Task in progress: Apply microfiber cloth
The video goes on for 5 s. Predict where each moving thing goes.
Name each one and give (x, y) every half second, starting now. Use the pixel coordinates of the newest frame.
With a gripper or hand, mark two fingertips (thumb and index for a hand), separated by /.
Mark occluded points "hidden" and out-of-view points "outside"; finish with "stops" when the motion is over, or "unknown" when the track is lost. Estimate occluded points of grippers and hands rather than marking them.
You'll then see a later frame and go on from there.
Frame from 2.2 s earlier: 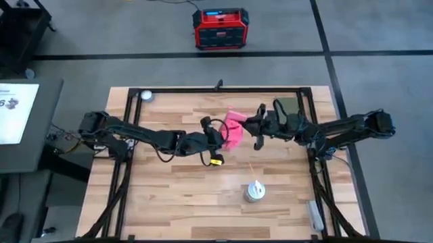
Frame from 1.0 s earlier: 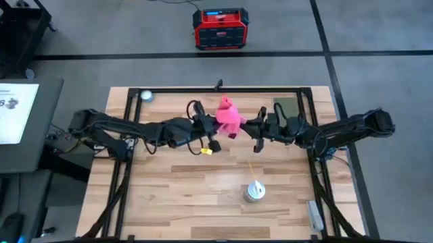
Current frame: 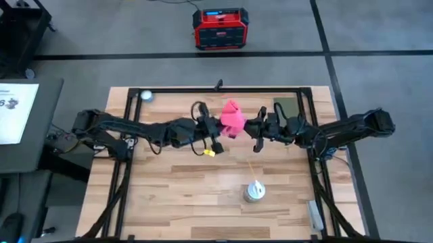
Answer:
pink microfiber cloth: (232, 119) (226, 123) (216, 128) (207, 142) (196, 145) (201, 145) (204, 147) (203, 156) (203, 161) stops
pink smartphone: (234, 127) (234, 127) (234, 136) (234, 136) (237, 136) (252, 133) (264, 131) (267, 131) (268, 132) (268, 131) (263, 135)
left gripper: (228, 125)/(229, 128) (222, 130)/(222, 133) (217, 134)/(217, 136) (204, 145)/(204, 147) (194, 148)/(194, 150) (198, 147)/(198, 149) (201, 146)/(201, 149) (200, 146)/(201, 152) stops
right gripper: (238, 125)/(239, 127) (237, 125)/(238, 127) (237, 133)/(237, 135) (237, 133)/(237, 135) (240, 133)/(240, 135) (254, 131)/(255, 133) (266, 129)/(267, 131) (268, 129)/(267, 131) (268, 129)/(267, 131) (267, 128)/(265, 130) (261, 130)/(259, 132)

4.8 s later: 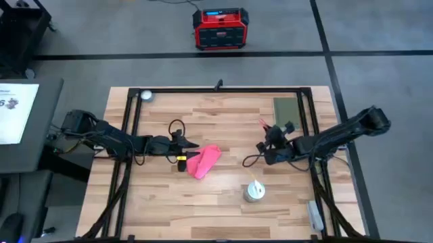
pink smartphone: (267, 131) (258, 142) stops
left gripper: (200, 146)/(200, 153) (200, 146)/(200, 153) (200, 149)/(201, 155) (201, 153)/(201, 156) (198, 155)/(198, 157) (182, 153)/(182, 155) (176, 151)/(176, 153) (177, 150)/(177, 152) (178, 149)/(178, 151) (177, 148)/(177, 150) (174, 147)/(174, 149)
right gripper: (266, 127)/(264, 129) (254, 136)/(251, 138) (250, 133)/(248, 136) (245, 131)/(245, 133) (247, 130)/(247, 132) (270, 133)/(270, 136) (277, 136)/(277, 138) (275, 137)/(275, 139) (273, 139)/(273, 141) stops

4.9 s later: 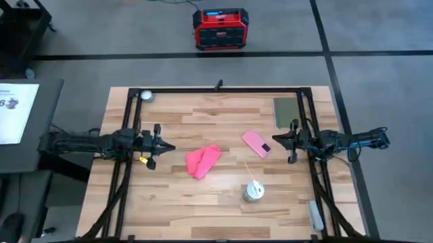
human hand: outside outside outside outside (19, 236)/(1, 229) (20, 233)/(5, 220) (20, 234)/(7, 219) stops

